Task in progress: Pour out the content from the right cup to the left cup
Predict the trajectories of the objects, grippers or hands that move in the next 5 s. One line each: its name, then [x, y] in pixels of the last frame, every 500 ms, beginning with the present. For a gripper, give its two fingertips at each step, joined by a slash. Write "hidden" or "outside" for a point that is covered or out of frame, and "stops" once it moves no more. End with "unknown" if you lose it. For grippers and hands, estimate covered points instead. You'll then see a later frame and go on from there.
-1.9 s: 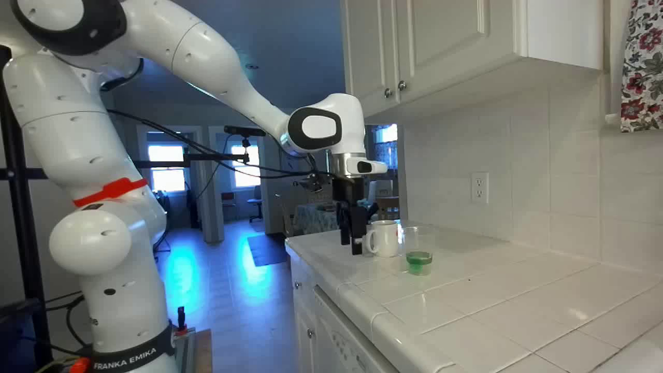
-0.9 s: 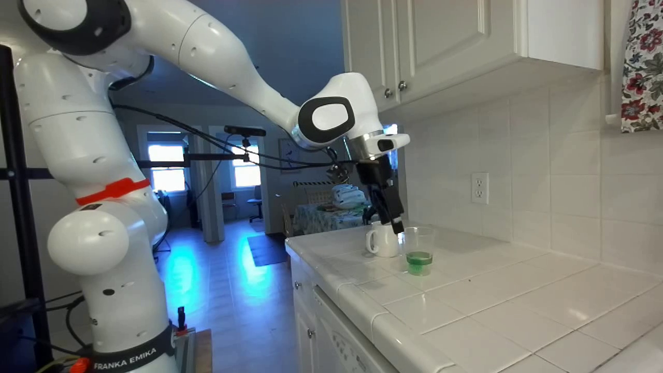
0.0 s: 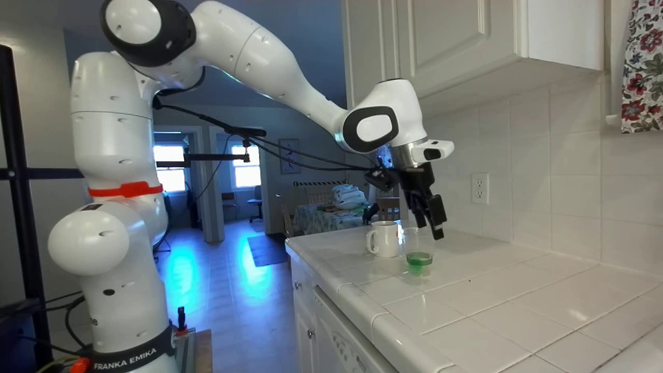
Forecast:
clear plastic cup with green base: [418, 250] [421, 246] [421, 238] [420, 230] [416, 225] [414, 222] [411, 219] [409, 214] [407, 211] stops
small green object: [415, 267] [423, 263] [425, 255] [426, 246] [426, 241] [423, 237] [420, 233] [420, 227] [418, 223] stops
gripper: [440, 238]/[423, 227] [442, 248]/[436, 244] [441, 232]/[440, 232] [434, 219]/[432, 219] [429, 214]/[427, 214] [424, 210]/[423, 211] [418, 207]/[417, 208] [417, 200]/[415, 200] [413, 197]/[411, 198] stops

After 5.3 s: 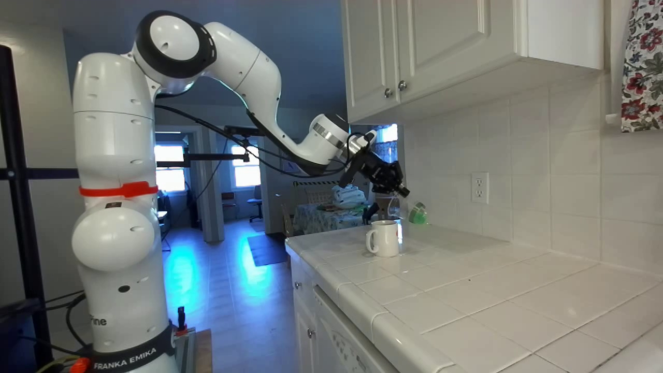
clear plastic cup with green base: [406, 209] [404, 203] [403, 197] [401, 191] stops
small green object: [418, 219] [418, 213] [417, 206] [416, 198] [417, 195] [418, 196] [418, 197] [417, 199] [415, 197] hidden hidden
gripper: [409, 193]/[407, 194] [406, 189]/[405, 190] [401, 181]/[400, 182] stops

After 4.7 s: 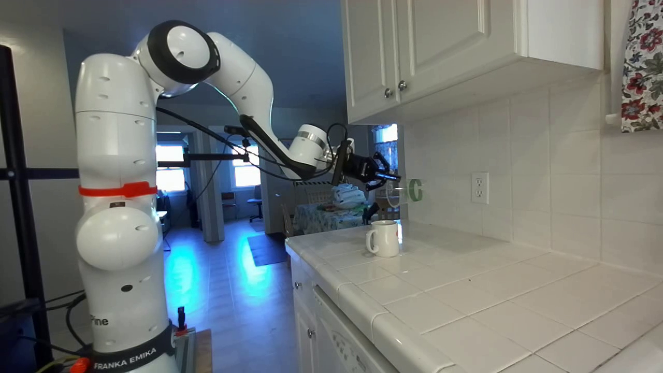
clear plastic cup with green base: [403, 193] [403, 189] [403, 184] [402, 179] [400, 179] [397, 186] [395, 192] [396, 198] [398, 207] [400, 217] [403, 228]
gripper: [401, 177]/[400, 179] [401, 174]/[401, 175] [402, 161]/[401, 163] [405, 160]/[405, 161] [403, 164]/[403, 165] [403, 170]/[402, 171] [401, 179]/[400, 178] [403, 182]/[402, 182] [406, 197]/[406, 196] [405, 210]/[404, 209] [407, 221]/[407, 220]

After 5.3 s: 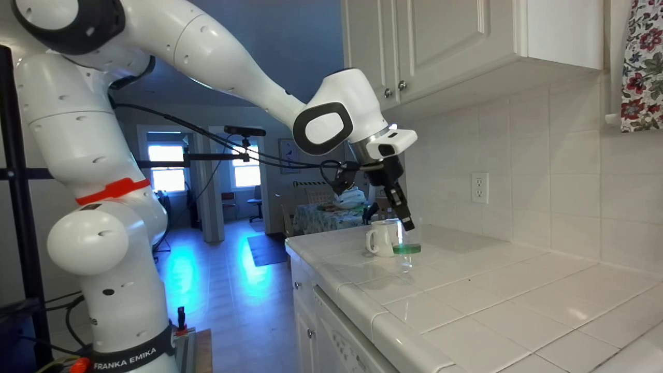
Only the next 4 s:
clear plastic cup with green base: [405, 236] [410, 242] [410, 243] [410, 247] [410, 256] stops
gripper: [411, 230]/[411, 229] [417, 237]/[416, 235] [417, 238]/[416, 237] [416, 244]/[415, 242] [415, 253]/[415, 250] [417, 258]/[412, 242] [399, 238]/[393, 221] [371, 219]/[366, 209] [368, 213]/[356, 206]

